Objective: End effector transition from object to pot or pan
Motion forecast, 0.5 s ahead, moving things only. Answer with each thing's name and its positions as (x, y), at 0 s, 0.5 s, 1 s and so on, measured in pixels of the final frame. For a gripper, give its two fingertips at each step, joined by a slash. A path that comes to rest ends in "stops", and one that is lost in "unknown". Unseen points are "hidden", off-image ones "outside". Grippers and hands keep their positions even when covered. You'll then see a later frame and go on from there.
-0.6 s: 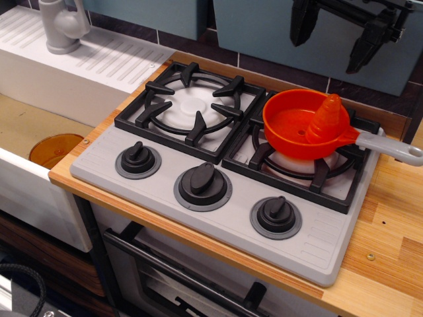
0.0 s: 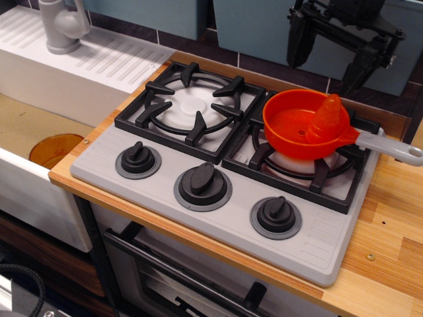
black robot gripper: (293, 67)/(342, 95) (259, 73)/(303, 101)

